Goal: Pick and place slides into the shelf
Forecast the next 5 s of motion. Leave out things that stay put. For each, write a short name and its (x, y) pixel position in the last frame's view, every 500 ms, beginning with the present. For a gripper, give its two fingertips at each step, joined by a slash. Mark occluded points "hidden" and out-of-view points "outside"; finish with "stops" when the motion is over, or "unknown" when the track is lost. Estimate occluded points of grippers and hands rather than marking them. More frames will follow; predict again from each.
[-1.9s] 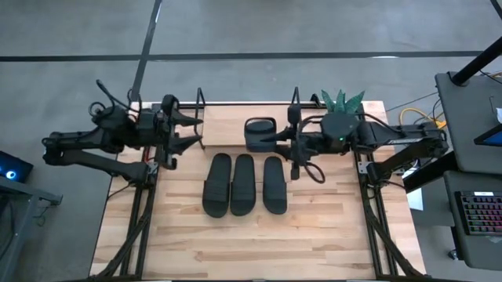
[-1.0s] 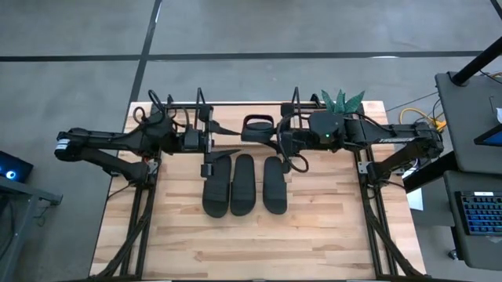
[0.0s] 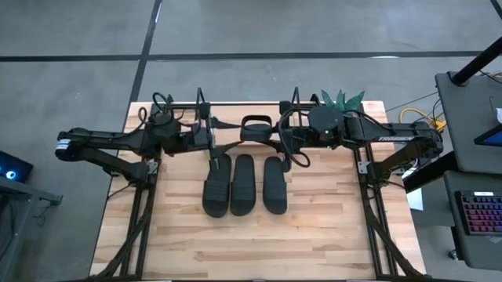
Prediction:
black slide sandal: (256, 129) (255, 133) (253, 133) (243, 128) (241, 131) (249, 142) (260, 143) (271, 144) (271, 144) (267, 145) (271, 127)
robot's left gripper: (241, 126)/(243, 139) (246, 130)/(247, 143) (250, 136)/(250, 141) (238, 132)/(239, 135) (235, 146)/(235, 150) (249, 152)/(248, 155) (260, 157)/(259, 160) (269, 159)/(268, 162) (269, 159)/(268, 161) (271, 152)/(269, 159) (259, 132)/(256, 153)
robot's right gripper: (254, 140)/(254, 137) (253, 144)/(253, 141) (252, 144)/(252, 141) (258, 143)/(258, 130) (275, 128)/(276, 116) (276, 132)/(278, 120) (278, 136)/(279, 122) (279, 140)/(280, 126) (278, 135)/(279, 125) (275, 129)/(275, 128) (279, 110)/(279, 110)

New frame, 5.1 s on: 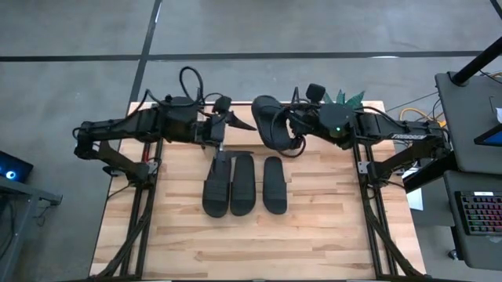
black slide sandal: (271, 123) (274, 121) (276, 119) (277, 118) (271, 117) (270, 117) (268, 119) (267, 118) (266, 116) (262, 117) (262, 118)
robot's left gripper: (254, 129)/(252, 150) (243, 114)/(246, 133) (252, 111)/(257, 127) (250, 106)/(257, 120) (249, 105)/(257, 120) (248, 96)/(258, 110) (249, 95)/(259, 110) (253, 92)/(261, 104) (256, 95)/(261, 106) (260, 103)/(263, 114) (257, 98)/(260, 108)
robot's right gripper: (280, 106)/(280, 106) (283, 105)/(283, 105) (288, 103)/(288, 103) (281, 106)/(281, 106) (280, 103)/(280, 103) (277, 106)/(277, 106) (274, 108)/(274, 108) (274, 107)/(274, 107) (272, 108)/(272, 108) (269, 105)/(269, 105) (268, 107)/(268, 107)

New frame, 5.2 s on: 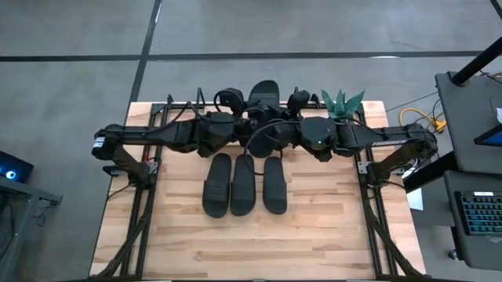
black slide sandal: (263, 118) (263, 116) (258, 112) (252, 117) (238, 125) (228, 127) (225, 128) (220, 127) (219, 129) stops
robot's left gripper: (259, 99)/(261, 109) (259, 99)/(261, 104) (259, 100)/(259, 100) (252, 103)/(252, 103) (237, 105)/(237, 105) (231, 110)/(231, 110) (226, 116)/(226, 116) (222, 114)/(222, 114) (222, 115)/(222, 117) (221, 118)/(221, 126) (219, 113)/(220, 123)
robot's right gripper: (268, 107)/(268, 107) (267, 108)/(267, 108) (269, 106)/(269, 105) (291, 92)/(295, 87) (303, 90)/(306, 87) (301, 97)/(304, 94) stops

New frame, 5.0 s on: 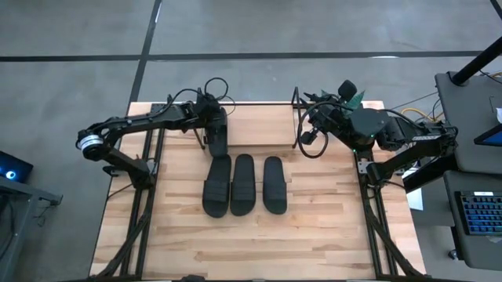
robot's left gripper: (219, 113)/(220, 123) (216, 114)/(217, 123) (216, 113)/(216, 114) (215, 105)/(215, 105) (217, 108)/(217, 108) (216, 104)/(217, 113) (212, 107)/(214, 119) (217, 104)/(219, 117) (222, 94)/(223, 106) (190, 89)/(190, 90) (189, 86)/(189, 87)
robot's right gripper: (301, 97)/(303, 94) (301, 97)/(303, 94) (301, 98)/(303, 95) (301, 98)/(303, 95) (301, 98)/(303, 95) (301, 98)/(303, 95) (301, 98)/(303, 95) (301, 99)/(303, 96) (290, 111)/(291, 108) (282, 109)/(283, 106) (273, 126)/(273, 123)

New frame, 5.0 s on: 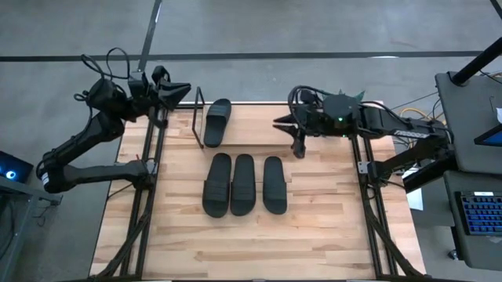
black slide sandal: (275, 186) (275, 186) (275, 186) (275, 188) (275, 190) (275, 193) (275, 193) (273, 195) (266, 190) (263, 140) (264, 112)
robot's left gripper: (189, 86)/(189, 87) (191, 92)/(191, 93) (191, 100)/(191, 102) (195, 100)/(195, 102) (197, 100)/(197, 101) (200, 100)/(200, 101) (201, 100)/(201, 101) (202, 100)/(202, 101) (202, 100)/(202, 101) (202, 100)/(202, 101) (213, 106)/(212, 111)
robot's right gripper: (273, 126)/(273, 123) (271, 177)/(270, 170) (276, 196)/(276, 189) (273, 187)/(273, 180) (278, 187)/(277, 181) (281, 196)/(280, 191) (279, 197)/(279, 193) (278, 202)/(278, 201) (272, 197)/(272, 197) (265, 147)/(265, 146) (261, 127)/(261, 127)

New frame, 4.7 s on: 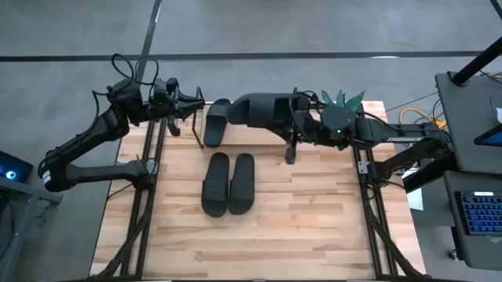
black slide sandal: (265, 111) (264, 113) (264, 111) (264, 109) (264, 107) (261, 104) (262, 116) (263, 127) (263, 134) stops
robot's left gripper: (204, 101)/(204, 102) (218, 108)/(217, 116) (229, 106)/(226, 115) (238, 105)/(237, 113) (238, 104)/(238, 104) (232, 101)/(232, 101) (234, 115)/(234, 115) (238, 124)/(238, 124) stops
robot's right gripper: (265, 126)/(265, 126) (260, 126)/(260, 126) (261, 124)/(261, 124) (261, 124)/(261, 124) (260, 124)/(261, 122) (272, 132)/(274, 121) (272, 136)/(274, 127) (285, 131)/(286, 124) (273, 132)/(272, 126) (264, 133)/(262, 128) (255, 128)/(253, 123)

